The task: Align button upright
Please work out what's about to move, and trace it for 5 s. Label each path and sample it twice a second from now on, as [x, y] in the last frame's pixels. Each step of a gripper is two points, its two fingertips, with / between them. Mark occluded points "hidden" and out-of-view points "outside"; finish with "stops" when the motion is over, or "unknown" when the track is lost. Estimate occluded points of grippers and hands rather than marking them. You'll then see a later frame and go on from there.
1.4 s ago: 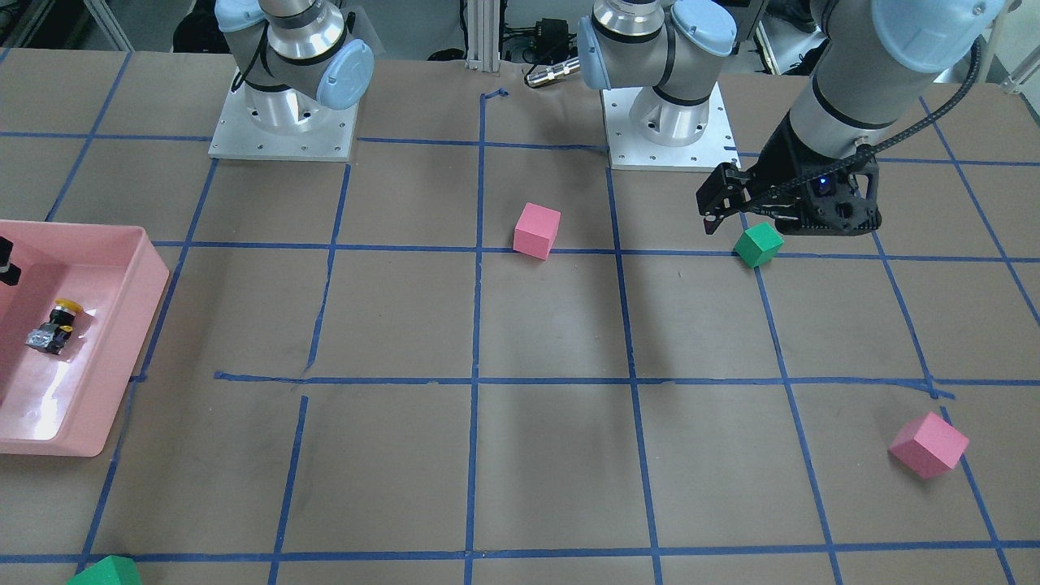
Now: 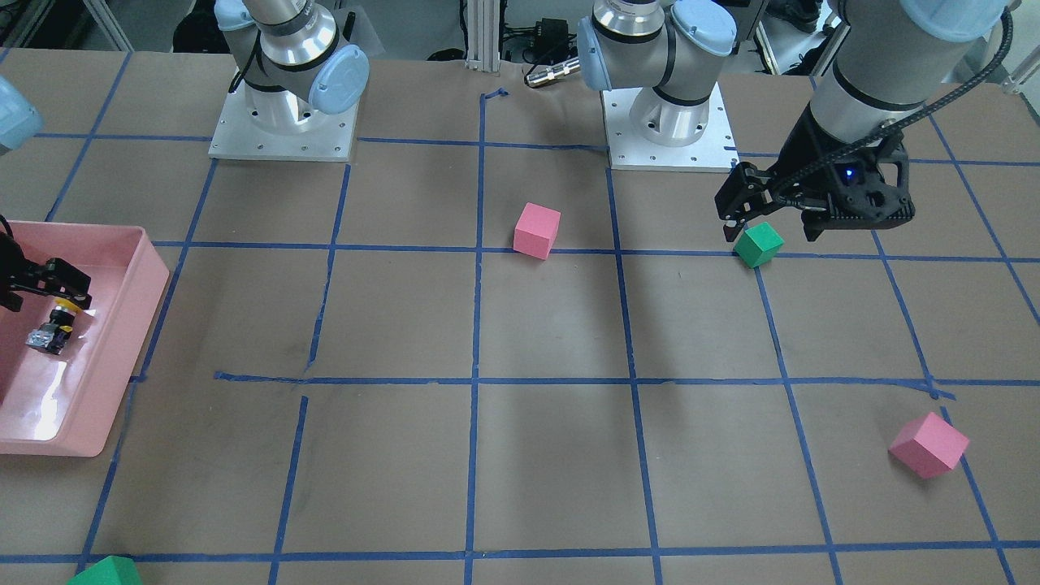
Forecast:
robot's left gripper: [803, 236]/[730, 237] [807, 232]/[734, 234] [797, 221]/[724, 222] [778, 216]/[705, 214] stops
robot's right gripper: [84, 304]/[20, 306] [80, 302]/[15, 303] [82, 321]/[18, 322] [87, 332]/[24, 335] [87, 337]/[25, 340] [86, 337]/[23, 340] [86, 339]/[22, 343] [87, 339]/[23, 343] [92, 337]/[29, 341] stops

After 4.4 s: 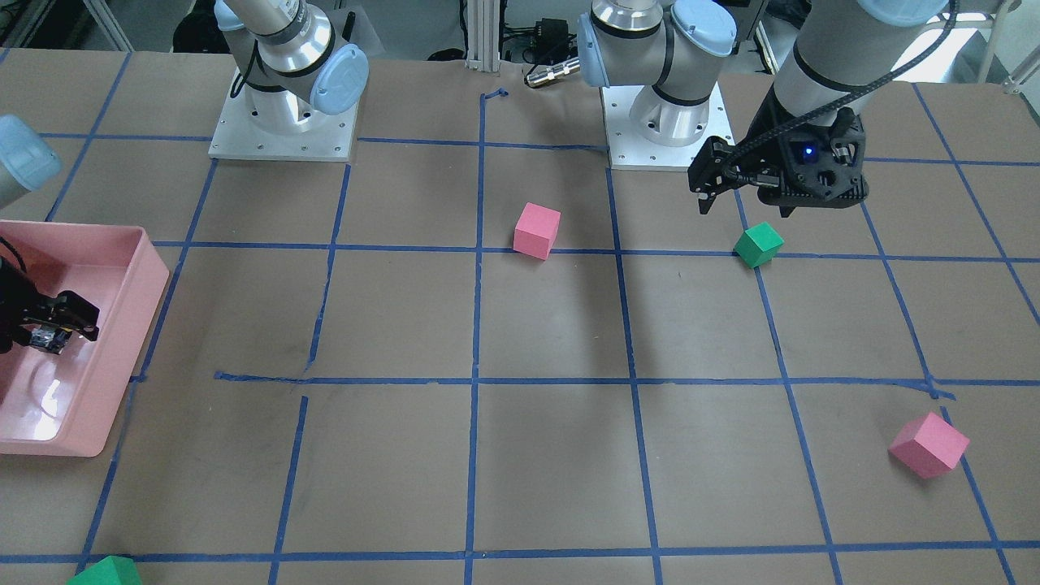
robot's right gripper: [92, 336]/[29, 340] [94, 337]/[32, 341] [106, 339]/[46, 345] [110, 338]/[51, 344] [107, 338]/[47, 343] [78, 343]/[12, 351] [76, 346]/[10, 355] [80, 342]/[15, 350] [88, 339]/[24, 346] [95, 332]/[32, 339] [96, 330]/[35, 337]

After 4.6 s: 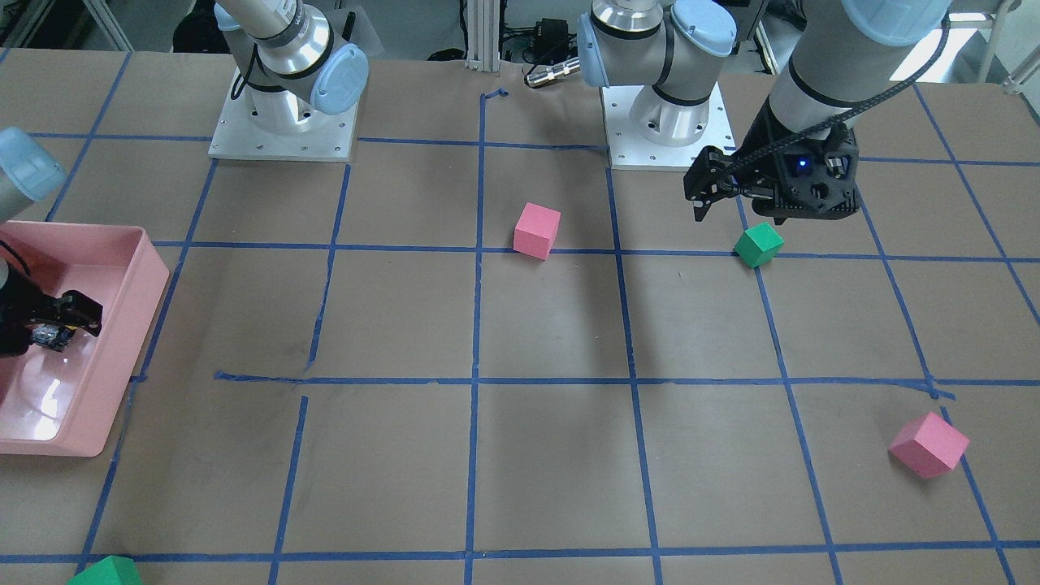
robot's left gripper: [771, 219]/[700, 217] [770, 219]/[699, 217] [768, 220]/[697, 218] [767, 220]/[695, 218] [764, 216]/[692, 212] [765, 215]/[694, 212] [768, 214]/[695, 211] [767, 215]/[695, 212] [752, 200]/[683, 196] [723, 179]/[657, 177] [690, 174]/[625, 170]
robot's right gripper: [95, 331]/[33, 339] [96, 330]/[36, 337] [77, 332]/[49, 336] [59, 334]/[30, 337] [9, 331]/outside [83, 348]/[43, 353] [336, 363]/[303, 364] [478, 363]/[450, 363] [493, 353]/[468, 355] [491, 348]/[467, 350] [497, 345]/[473, 348]

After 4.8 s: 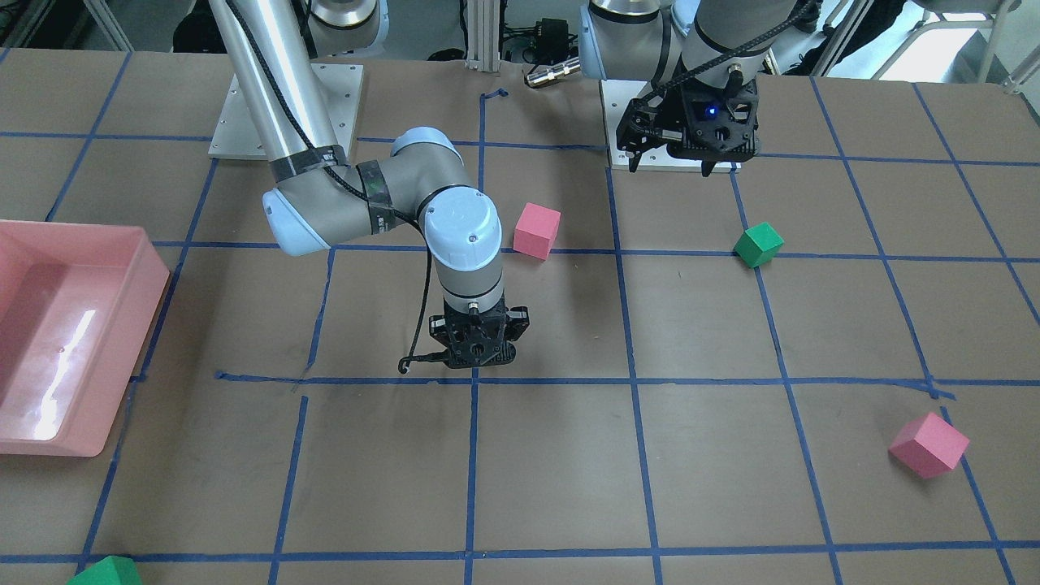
robot's left gripper: [699, 173]/[633, 170] [670, 193]/[608, 187] [647, 195]/[589, 188] [618, 215]/[562, 205] [586, 233]/[532, 221] [565, 255]/[512, 242] [551, 282]/[496, 270] [540, 292]/[486, 286] [526, 308]/[472, 303] [519, 323]/[465, 318] [510, 328]/[459, 323]
robot's right gripper: [496, 346]/[471, 348] [499, 343]/[474, 346] [510, 331]/[454, 341] [386, 315]/[311, 332] [254, 240]/[163, 255] [237, 236]/[146, 249] [226, 240]/[135, 251] [227, 241]/[136, 253] [229, 242]/[138, 254] [246, 243]/[158, 259] [252, 246]/[166, 262]

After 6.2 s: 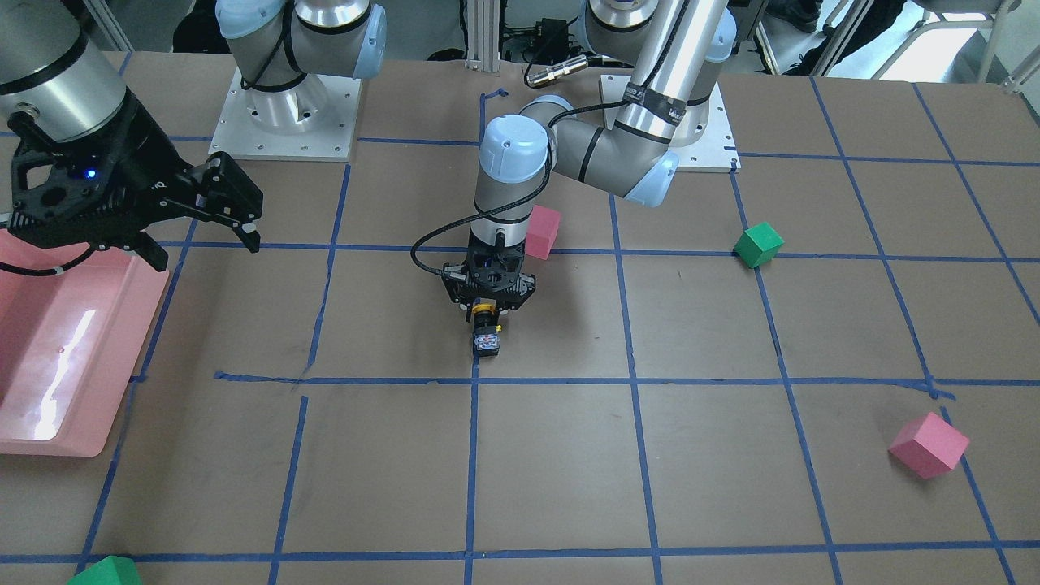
yellow-capped black push button: [486, 330] hidden hidden hidden hidden hidden hidden [484, 283] [470, 290] [456, 300] [462, 313]
robot's left gripper: [493, 322]/[470, 319] [495, 301]/[473, 300] [485, 279]/[462, 279] [501, 275]/[478, 273] [522, 279]/[499, 274] [533, 279]/[510, 271] [532, 267]/[507, 264] [491, 262]/[470, 273] [456, 269]/[441, 286] [451, 282]/[439, 301] [458, 302]/[448, 322]

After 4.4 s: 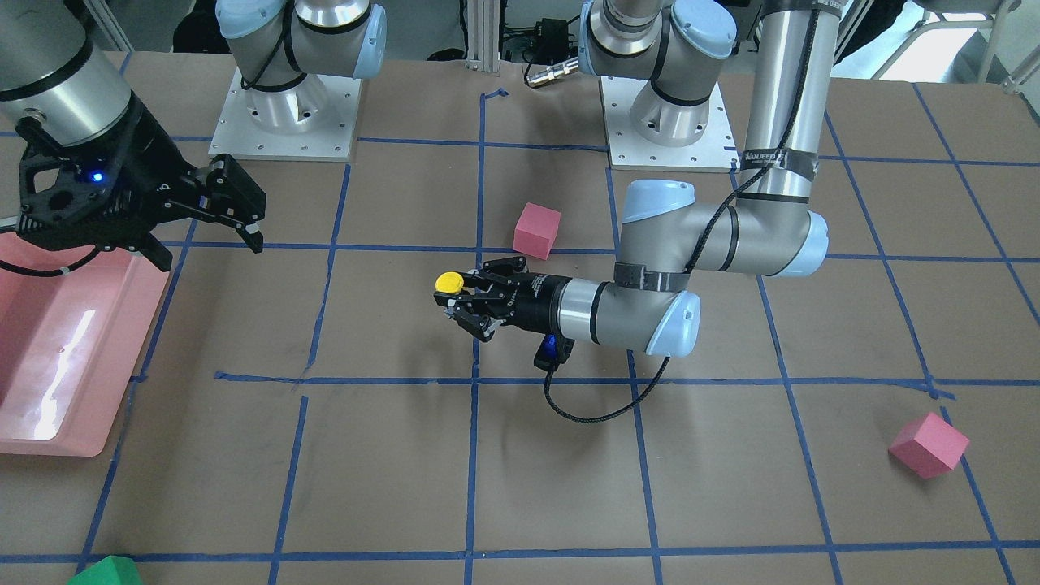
yellow-capped black push button: [455, 297] [461, 311] [467, 324] [473, 324] [479, 321] [481, 319] stops
robot's left gripper: [450, 279]/[437, 297] [458, 299]/[447, 319] [461, 309]/[451, 329] [464, 312]/[456, 332] [469, 308]/[456, 338] [480, 296]/[461, 342] [497, 286]/[475, 333] [571, 300]/[537, 344] [703, 325]/[651, 342] [837, 283]/[763, 291] [800, 263]/[727, 264]

